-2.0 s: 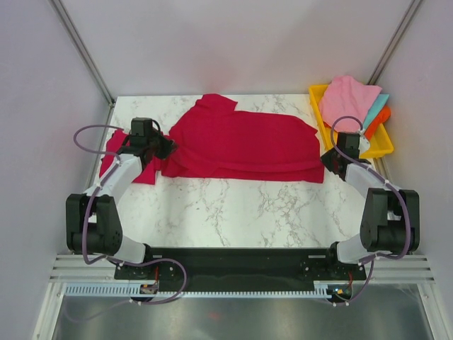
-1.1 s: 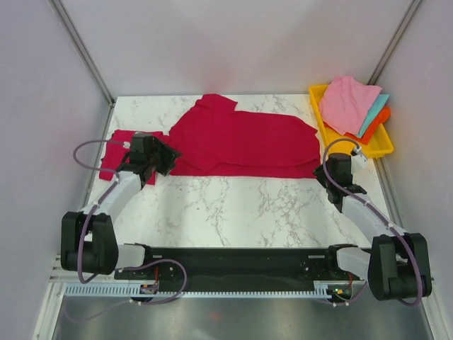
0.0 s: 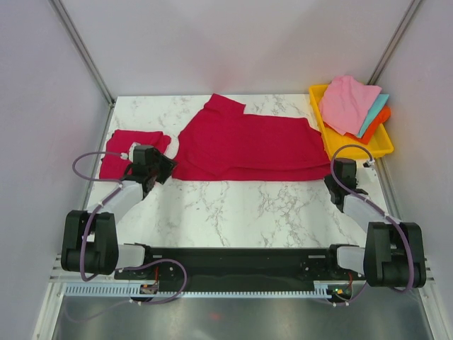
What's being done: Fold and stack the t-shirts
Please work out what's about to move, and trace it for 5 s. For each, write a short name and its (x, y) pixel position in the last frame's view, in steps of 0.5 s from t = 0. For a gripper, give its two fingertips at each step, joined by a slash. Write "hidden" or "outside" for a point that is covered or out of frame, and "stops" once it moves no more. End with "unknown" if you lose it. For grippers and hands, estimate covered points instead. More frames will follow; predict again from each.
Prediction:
robot's left gripper: (170, 171)/(176, 162) (155, 175)/(158, 166) (161, 174)/(166, 165) (173, 178)/(180, 170) (175, 180)/(181, 174) (179, 177)/(179, 177) (177, 177)/(177, 177) (174, 179)/(174, 179) stops
robot's right gripper: (330, 178)/(330, 178) (332, 181)/(333, 183) (297, 164)/(307, 169) (227, 160)/(236, 156) (216, 174)/(225, 169) (216, 175)/(220, 172) (220, 172)/(220, 172) (232, 142)/(232, 142) (227, 147)/(239, 145) (205, 154)/(206, 153) (192, 162)/(192, 162)

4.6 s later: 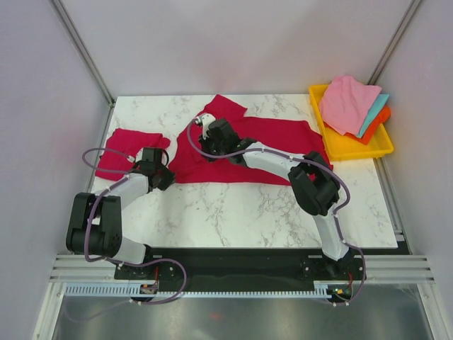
large red t-shirt: (248, 147) (248, 147) (247, 147) (247, 147) (242, 149) (236, 150) (234, 152) (234, 152) (234, 152) (234, 152) (234, 147)
robot's left gripper: (174, 180)/(174, 180) (173, 180)/(173, 180) (174, 180)/(174, 180) (173, 181)/(173, 181) (171, 181)/(171, 181) (164, 181)/(164, 181) (158, 184)/(158, 184) (158, 184)/(158, 184) (159, 186)/(159, 186) (159, 186)/(159, 186) (159, 172)/(159, 172)
robot's right gripper: (202, 155)/(202, 155) (191, 164)/(191, 164) (191, 164)/(201, 156) (193, 161)/(210, 149) (215, 150)/(232, 145) (283, 158)/(296, 162) (308, 172)/(321, 182) (312, 181)/(323, 193) (313, 185)/(322, 195) (319, 188)/(319, 188) (325, 162)/(325, 162)

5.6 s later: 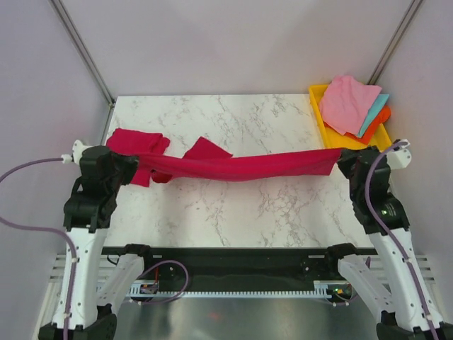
large red t-shirt: (228, 164) (242, 174) (232, 111) (232, 111) (237, 146) (237, 163) stops
robot's left gripper: (136, 157)/(136, 157) (131, 129)/(131, 129) (144, 70)/(144, 70) (163, 108)/(163, 108) (164, 176)/(164, 176) (154, 194)/(157, 190) (152, 181)/(165, 165) (184, 133)/(199, 120) (188, 106)/(205, 97) (185, 119)/(201, 110) (186, 115)/(202, 107)
robot's right gripper: (344, 150)/(344, 150) (355, 125)/(355, 125) (337, 82)/(337, 82) (317, 115)/(317, 115) (318, 179)/(318, 179) (324, 185)/(333, 199) (319, 160)/(330, 172) (298, 133)/(310, 140) (305, 133)/(317, 139) (307, 134)/(318, 138) (310, 136)/(310, 136)

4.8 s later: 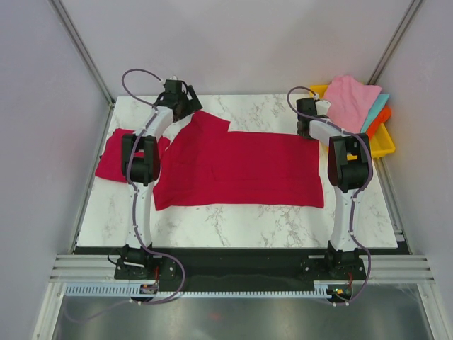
large red t-shirt: (236, 166) (236, 166) (236, 166) (236, 165) (233, 164) (233, 164) (234, 166) (235, 170) (235, 175) stops
robot's left gripper: (185, 116)/(201, 108) (189, 118)/(202, 112) (199, 117)/(199, 117) (189, 119)/(189, 119) (190, 109)/(190, 109) (190, 108)/(190, 108) (193, 116)/(193, 116) (190, 128)/(190, 128) (182, 139)/(182, 139) (178, 150)/(178, 150) (176, 158)/(176, 158)
robot's right gripper: (310, 136)/(310, 136) (309, 136)/(309, 136) (310, 136)/(310, 136) (307, 138)/(307, 138) (308, 133)/(308, 133) (310, 136)/(310, 136) (311, 138)/(311, 138) (313, 144)/(313, 144) (313, 152)/(313, 152) (314, 157)/(314, 157) (315, 164)/(315, 164)

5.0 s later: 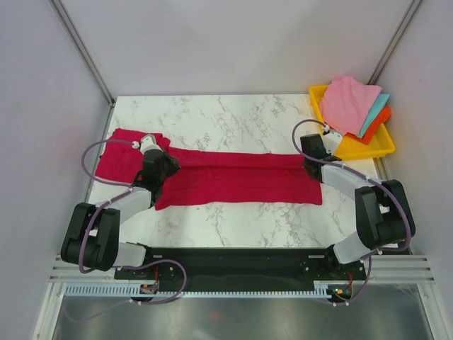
robot's left gripper: (176, 159)/(176, 159) (167, 162)/(177, 155) (176, 162)/(184, 155) (176, 162)/(184, 155) (175, 162)/(184, 154) (173, 163)/(182, 155) (175, 163)/(182, 156) (176, 165)/(183, 158) (173, 166)/(179, 159) (172, 170)/(177, 164) (174, 176)/(177, 172)
robot's right gripper: (314, 164)/(315, 164) (307, 153)/(315, 158) (232, 150)/(244, 151) (207, 156)/(217, 156) (200, 165)/(204, 164) (203, 173)/(206, 172) (206, 188)/(212, 186) (210, 186)/(218, 183) (215, 185)/(222, 185) (212, 188)/(216, 188) (216, 185)/(216, 185)

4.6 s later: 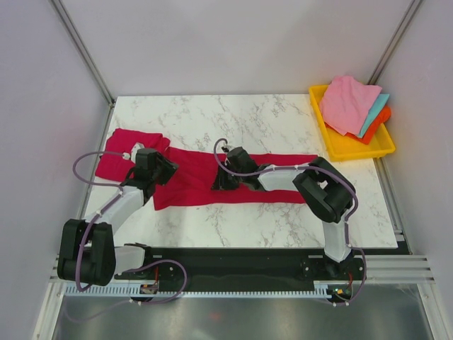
robot's left gripper: (172, 172)/(177, 165) (174, 177)/(177, 174) (174, 180)/(176, 177) (177, 180)/(179, 178) (184, 175)/(184, 175) (180, 182)/(180, 182) (179, 185)/(180, 183) (175, 186)/(180, 179) (171, 186)/(177, 182) (173, 186)/(178, 183) (178, 187)/(182, 184)
robot's right gripper: (212, 188)/(214, 188) (217, 182)/(217, 182) (218, 180)/(218, 180) (218, 180)/(218, 180) (218, 180)/(218, 180) (218, 181)/(218, 181) (216, 180)/(218, 180) (215, 181)/(215, 181) (211, 181)/(214, 182) (212, 180)/(217, 182) (212, 183)/(218, 185)

